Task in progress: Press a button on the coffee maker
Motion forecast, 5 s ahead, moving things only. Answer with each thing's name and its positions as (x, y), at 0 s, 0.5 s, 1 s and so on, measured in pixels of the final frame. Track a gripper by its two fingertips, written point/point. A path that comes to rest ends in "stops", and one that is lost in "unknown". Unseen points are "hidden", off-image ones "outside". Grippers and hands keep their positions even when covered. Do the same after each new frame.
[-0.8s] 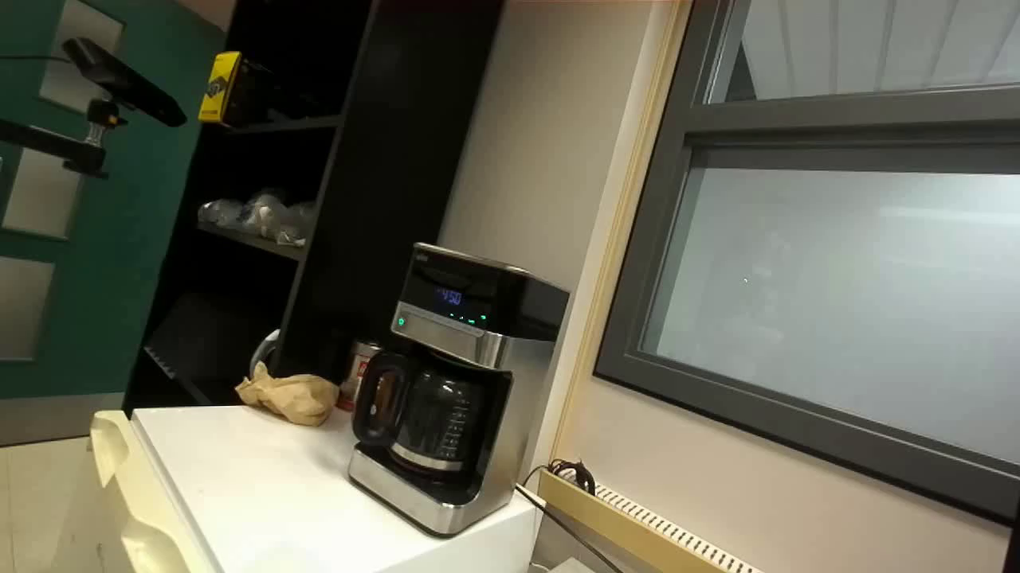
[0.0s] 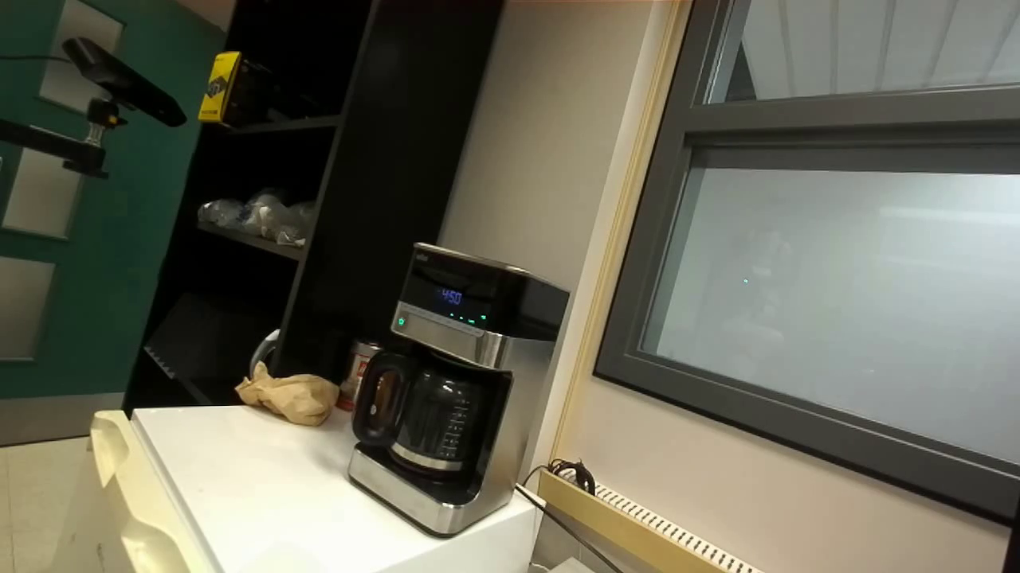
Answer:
gripper: outside outside (296, 110)/(220, 102) (371, 238)/(342, 231) (422, 284)/(421, 283) (448, 313)/(448, 312) (466, 325)/(465, 325) (472, 337)/(471, 337) (467, 344)/(467, 344) (438, 333)/(437, 332) (379, 325)/(378, 325)

